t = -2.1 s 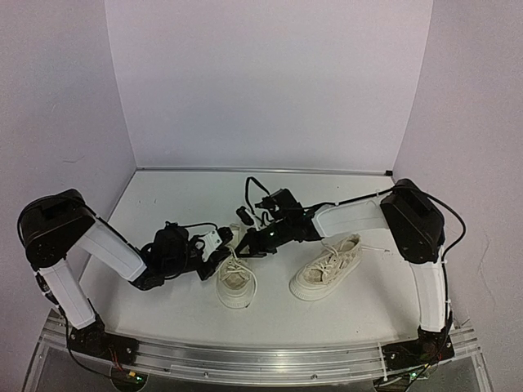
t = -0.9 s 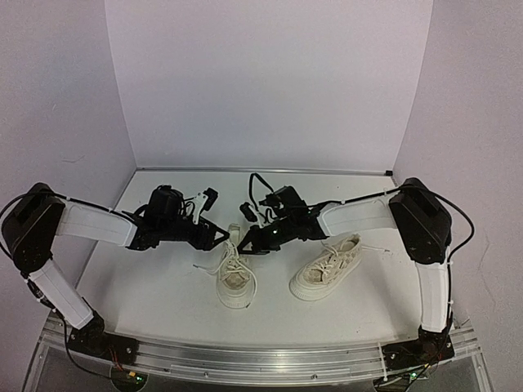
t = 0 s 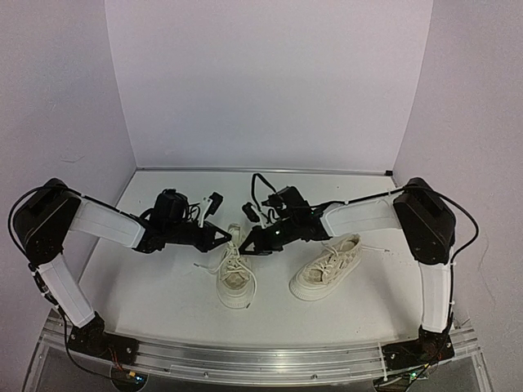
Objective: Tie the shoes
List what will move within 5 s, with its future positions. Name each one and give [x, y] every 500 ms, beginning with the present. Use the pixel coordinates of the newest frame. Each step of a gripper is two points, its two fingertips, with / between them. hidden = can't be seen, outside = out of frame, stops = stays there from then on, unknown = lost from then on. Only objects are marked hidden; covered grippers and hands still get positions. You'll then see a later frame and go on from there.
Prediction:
left gripper: [232, 236]/[231, 238] [228, 238]/[227, 241] [225, 240]/[224, 242] [224, 241]/[223, 244] [224, 242]/[223, 244] [224, 242]/[223, 244] [223, 242]/[222, 244] [220, 242]/[219, 244] [217, 244]/[216, 246] [214, 242]/[213, 244] [212, 244]/[211, 248]
right gripper: [239, 250]/[240, 254] [246, 255]/[247, 257] [250, 257]/[251, 259] [246, 254]/[247, 257] [244, 253]/[245, 256] [243, 253]/[244, 256] [246, 253]/[247, 256] [251, 254]/[251, 256] [260, 259]/[261, 262] [262, 259]/[263, 262] [256, 258]/[257, 261]

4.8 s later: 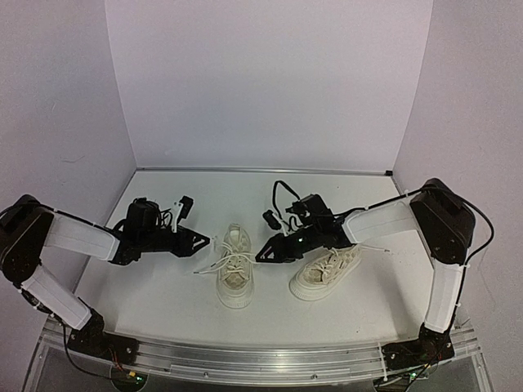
left gripper: [211, 239]/[209, 243] [215, 254]/[213, 258] [220, 269]/[217, 273] [213, 276]/[210, 281] [210, 283]/[207, 286] [228, 275]/[226, 277] [255, 272]/[253, 275] [237, 251]/[234, 255] [223, 264]/[219, 268] [217, 268]/[215, 271] [211, 264]/[209, 266]
right gripper: [255, 258]/[257, 261] [257, 256]/[259, 260] [259, 255]/[261, 259] [258, 255]/[260, 259] [257, 252]/[259, 257] [257, 249]/[259, 253] [260, 235]/[262, 240] [261, 240]/[263, 244] [258, 250]/[260, 254] [255, 252]/[258, 256] [254, 253]/[256, 257]

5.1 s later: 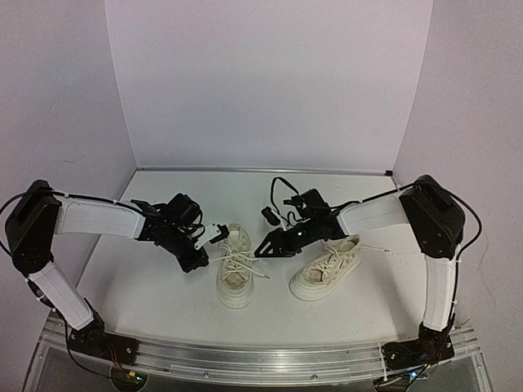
left gripper: [209, 263]/[207, 265] [206, 266]/[203, 268] [205, 262]/[202, 264] [205, 240]/[202, 244] [210, 228]/[208, 232] [217, 230]/[215, 234] [223, 233]/[222, 237] [229, 235]/[227, 239] [228, 236]/[226, 240] [222, 240]/[221, 243] [214, 240]/[213, 243]

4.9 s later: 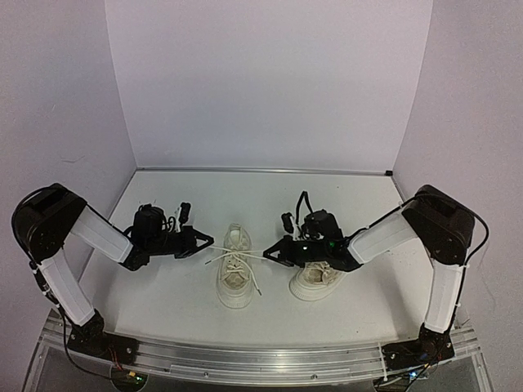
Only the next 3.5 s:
left gripper: [214, 240]/[213, 243] [211, 241]/[210, 244] [211, 238]/[209, 241] [213, 236]/[211, 240] [212, 235]/[210, 240] [202, 215]/[201, 219] [191, 216]/[191, 221] [187, 237]/[186, 242]
right gripper: [262, 253]/[263, 256] [265, 252]/[266, 255] [256, 254]/[257, 257] [252, 258]/[253, 261] [251, 259]/[253, 263] [263, 234]/[264, 238] [283, 232]/[284, 236] [295, 253]/[296, 257]

